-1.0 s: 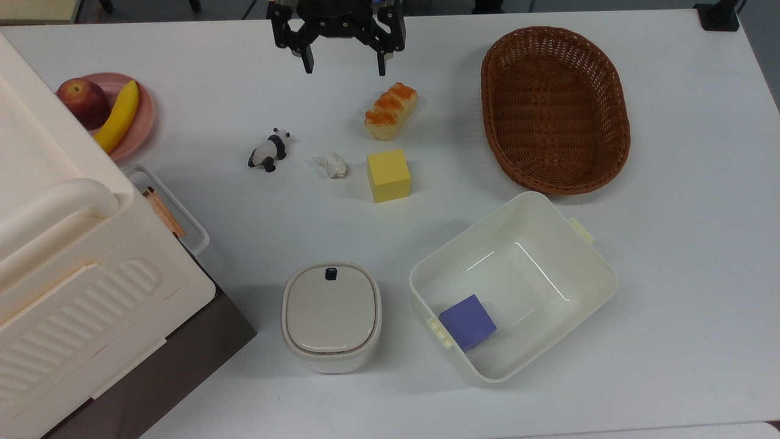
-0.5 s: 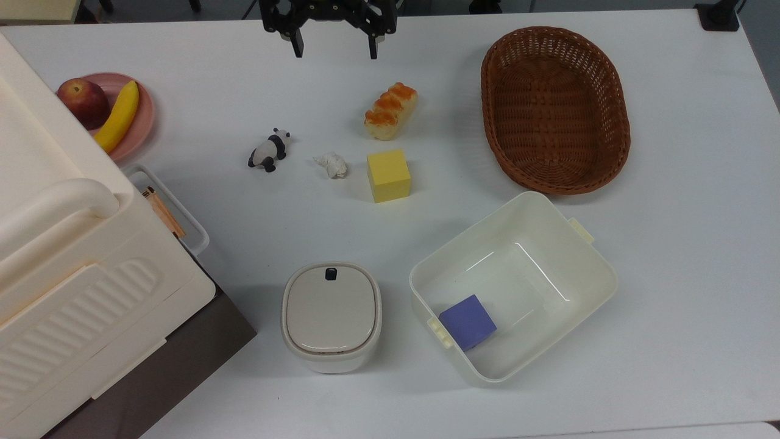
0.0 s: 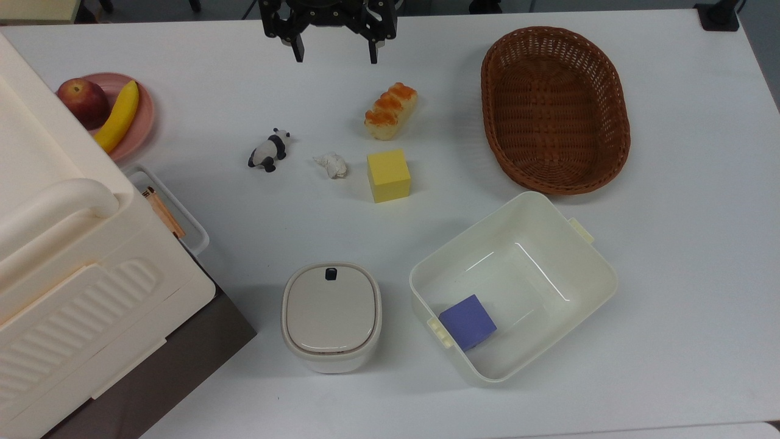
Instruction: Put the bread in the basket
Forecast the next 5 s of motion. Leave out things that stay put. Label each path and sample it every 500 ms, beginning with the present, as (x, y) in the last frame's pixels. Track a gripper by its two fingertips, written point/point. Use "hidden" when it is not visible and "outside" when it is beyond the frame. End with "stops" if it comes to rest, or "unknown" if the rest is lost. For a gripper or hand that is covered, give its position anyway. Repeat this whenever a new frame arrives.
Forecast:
bread roll: (391, 111) (391, 111) (391, 111) (391, 111) (390, 111) (394, 121) (413, 120) (465, 111) (524, 112) (563, 104) (573, 101)
gripper: (304, 57)/(371, 58) (321, 54)/(388, 52) (356, 62)/(413, 61) (379, 74)/(426, 92) (384, 98)/(426, 120) (392, 113)/(408, 121) (416, 113)/(422, 115) (483, 87)/(490, 89) (544, 74)/(563, 75) (510, 66)/(567, 71) (378, 48)/(439, 45)

